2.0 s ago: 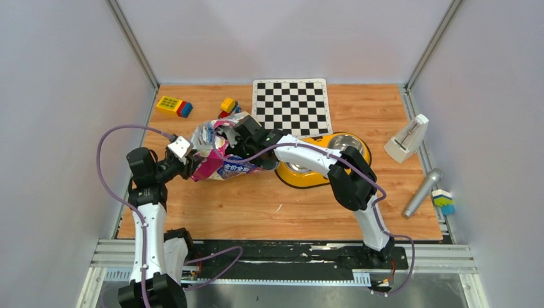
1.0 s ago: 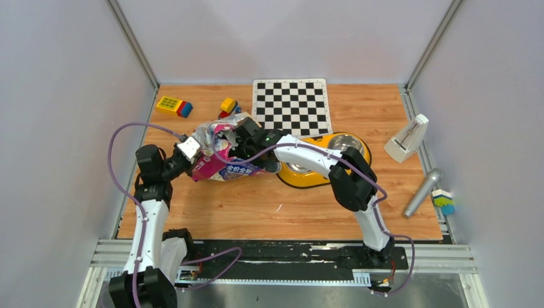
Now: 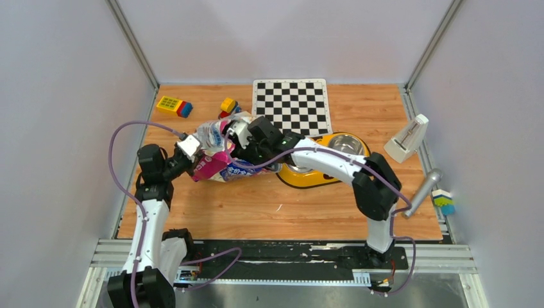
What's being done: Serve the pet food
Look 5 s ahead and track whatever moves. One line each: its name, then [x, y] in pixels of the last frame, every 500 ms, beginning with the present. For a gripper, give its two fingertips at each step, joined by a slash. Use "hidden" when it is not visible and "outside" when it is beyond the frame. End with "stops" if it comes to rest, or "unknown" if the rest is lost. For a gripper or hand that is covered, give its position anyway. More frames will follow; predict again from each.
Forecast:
clear plastic scoop: hidden hidden hidden [258, 144] [268, 142] [281, 140] [302, 136] [310, 152] [314, 159] stops
robot's right gripper: [245, 166]/[249, 161] [255, 161]/[258, 155] [262, 156]/[265, 150] [272, 155]/[276, 149] [278, 153]/[281, 147] [289, 153]/[292, 147] [310, 149]/[314, 144] [320, 163]/[324, 158] [326, 176]/[330, 171] [330, 170]/[334, 165] [332, 170]/[335, 165]

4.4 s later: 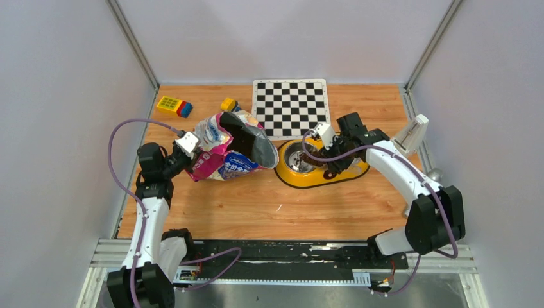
clear plastic scoop: [317, 158] [315, 157] [314, 155] [315, 149] [322, 134] [302, 136] [275, 141] [257, 148] [262, 153] [259, 153] [263, 152]
robot's right gripper: [330, 170]/[333, 166] [332, 170]/[335, 165] [326, 162]/[329, 157] [329, 163]/[332, 157] [337, 150]/[341, 144] [326, 130]/[331, 123] [289, 139]/[291, 131] [277, 154]/[279, 147] [279, 156]/[281, 149] [275, 159]/[277, 152] [270, 159]/[272, 153]

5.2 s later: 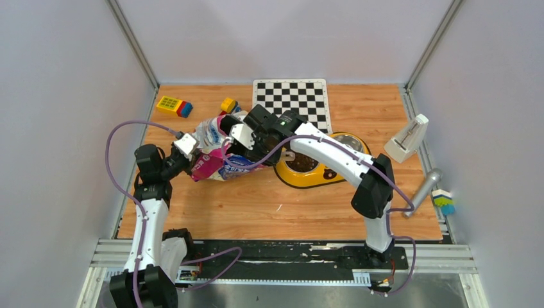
clear plastic scoop: [262, 151] [260, 151] [258, 150] hidden hidden hidden hidden hidden hidden [254, 134] [261, 134]
robot's right gripper: [269, 163]/[270, 156] [268, 162]/[270, 157] [265, 166]/[267, 161] [258, 168]/[260, 163] [247, 165]/[250, 159] [241, 163]/[244, 158] [241, 160]/[244, 155] [243, 153]/[246, 147] [253, 145]/[257, 139] [263, 145]/[266, 140] [268, 143]/[271, 137]

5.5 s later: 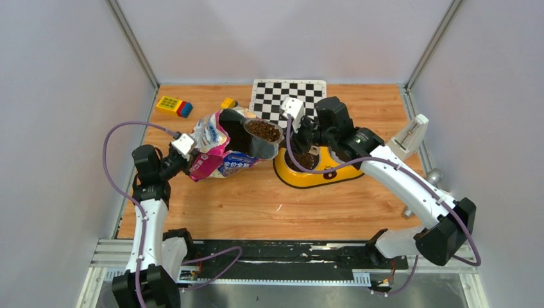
clear plastic scoop: [271, 134] [302, 132] [333, 130] [359, 131] [361, 145] [363, 158] [366, 159] [361, 157] [356, 155] [352, 153] [350, 151]
robot's right gripper: [280, 144]/[283, 137] [305, 136]/[309, 131] [339, 134]/[345, 130] [362, 145]/[368, 142] [365, 158]/[371, 155] [367, 171]/[372, 168] [371, 169]/[376, 166] [374, 166]/[379, 163] [372, 162]/[377, 157] [369, 160]/[373, 154] [370, 154]/[373, 148]

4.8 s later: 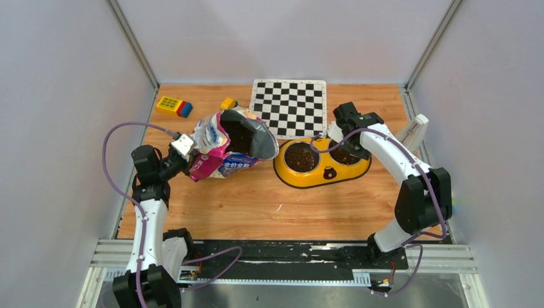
clear plastic scoop: [350, 151] [348, 151] [346, 151] [362, 149] [373, 140] [374, 131] [371, 128] stops
robot's right gripper: [370, 156]/[373, 149] [372, 154]/[374, 147] [369, 147]/[370, 140] [373, 160]/[378, 155] [371, 143]/[378, 141] [362, 118]/[368, 117] [359, 124]/[365, 123] [361, 128]/[367, 128] [364, 132]/[375, 131] [365, 126]/[380, 125] [364, 94]/[380, 86]

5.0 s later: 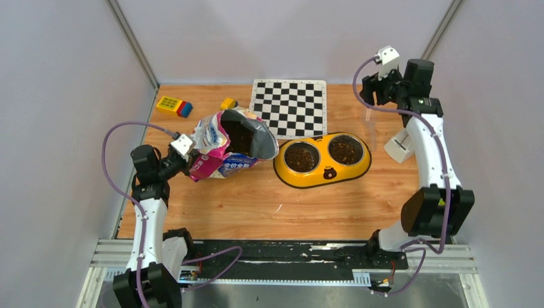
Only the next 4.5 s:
pink and blue pet food bag: [230, 145] [230, 145] [230, 145] [228, 145] [226, 143] [224, 142] [222, 140] [220, 140] [218, 139] [220, 146]
robot's left gripper: [202, 151]/[202, 151] [200, 152]/[200, 152] [200, 152]/[200, 152] [199, 152]/[199, 152] [198, 151]/[198, 151] [185, 136]/[203, 156] [194, 133]/[207, 151] [207, 134]/[216, 146] [210, 138]/[210, 138] [177, 133]/[177, 133]
robot's right gripper: [360, 94]/[376, 85] [298, 111]/[300, 87] [276, 131]/[268, 112] [263, 131]/[255, 118] [258, 125]/[257, 124] [255, 114]/[255, 113] [252, 111]/[252, 110] [252, 110]/[252, 109] [253, 108]/[253, 107] [258, 99]/[258, 98]

